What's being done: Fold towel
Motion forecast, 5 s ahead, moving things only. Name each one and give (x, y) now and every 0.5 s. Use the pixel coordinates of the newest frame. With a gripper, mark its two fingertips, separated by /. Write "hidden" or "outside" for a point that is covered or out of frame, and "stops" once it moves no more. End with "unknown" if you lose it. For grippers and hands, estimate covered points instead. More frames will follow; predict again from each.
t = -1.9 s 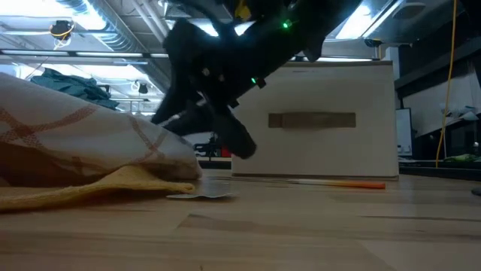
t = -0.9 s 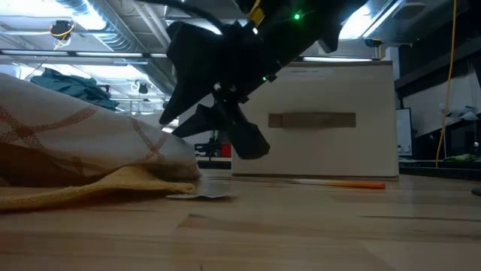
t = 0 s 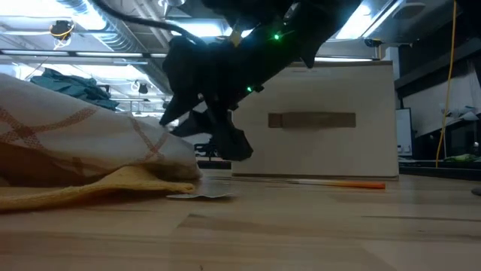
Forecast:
white checkered towel: (79, 137) (79, 137) (79, 137) (79, 120) (89, 97) (139, 77) (188, 72) (202, 69) (203, 73) (189, 76) (192, 77)
robot's right gripper: (168, 138)/(163, 125) (160, 133)/(156, 120) (155, 127)/(154, 126) (166, 83)/(166, 83) (179, 23)/(179, 23) outside outside outside outside outside outside

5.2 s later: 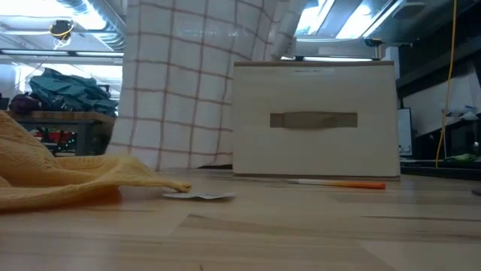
white checkered towel: (199, 78) (218, 77) (230, 77) (210, 78) (168, 79) (154, 80) (146, 84) (141, 91) (133, 92) (141, 92) (146, 92)
beige fabric box with brown handle: (316, 119) (316, 119) (316, 119) (316, 119) (316, 119) (316, 119) (316, 119) (316, 119) (317, 119) (326, 120) (337, 121)
robot's right gripper: outside outside outside outside outside outside outside (236, 34)/(236, 34) (231, 90)/(231, 90) (267, 106)/(267, 106) (280, 104)/(280, 104)

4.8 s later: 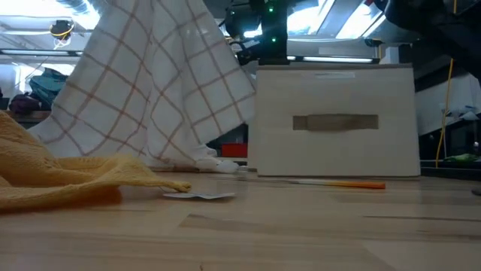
white checkered towel: (148, 93) (143, 89) (143, 83) (164, 79) (175, 78) (170, 80) (162, 83) (151, 84) (132, 83) stops
robot's right gripper: (277, 103)/(277, 103) (271, 93)/(271, 93) (258, 11)/(258, 11) outside outside outside outside outside outside outside outside

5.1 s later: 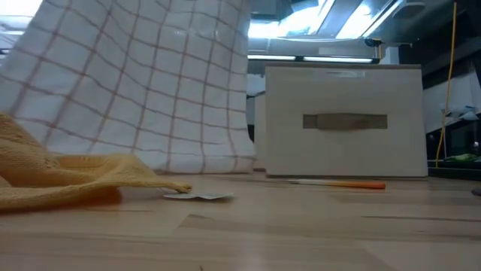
white checkered towel: (134, 84) (154, 80) (173, 87) (175, 96) (176, 103) (173, 100) (171, 96) (168, 89) (162, 82) (163, 77) (169, 77)
beige fabric box with brown handle: (346, 120) (346, 120) (346, 120) (346, 121) (350, 121) (367, 122) (384, 122) (391, 123) stops
beige fabric box: (312, 129) (312, 129) hidden hidden hidden hidden (338, 129) stops
robot's right gripper: outside outside outside (267, 46)/(267, 46) (293, 96)/(293, 96) (310, 103)/(310, 103) (295, 95)/(295, 95) (271, 22)/(271, 22) outside outside outside

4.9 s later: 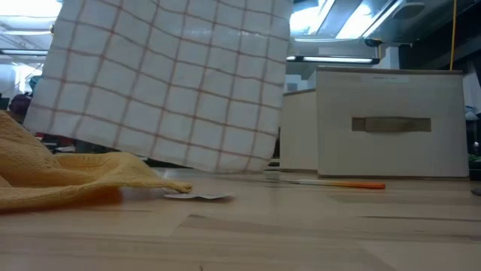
white checkered towel: (165, 77) (185, 78) (186, 81) (192, 82) (182, 84) (156, 84) (145, 88) (146, 88) (156, 87) (153, 90) (147, 97)
robot's right gripper: outside outside outside outside outside outside outside outside outside outside (282, 4)/(282, 4)

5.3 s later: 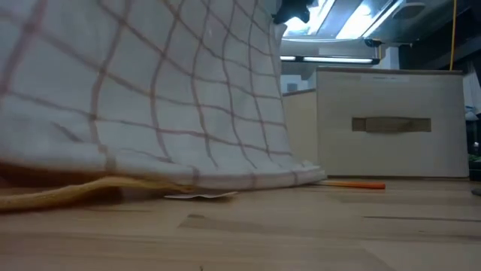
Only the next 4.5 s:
white checkered towel: (143, 104) (143, 108) (143, 111) (143, 114) (143, 114) (148, 114) (148, 117) (147, 119) stops
robot's left gripper: outside outside outside outside outside outside outside outside (31, 13)/(31, 13) (33, 5)/(33, 5)
robot's right gripper: (274, 24)/(274, 24) (265, 51)/(265, 51) (250, 62)/(250, 62) (256, 64)/(256, 64) (274, 57)/(274, 57) (290, 67)/(290, 67) (262, 73)/(262, 73) (257, 77)/(257, 77) (264, 78)/(264, 78) (290, 80)/(290, 80)

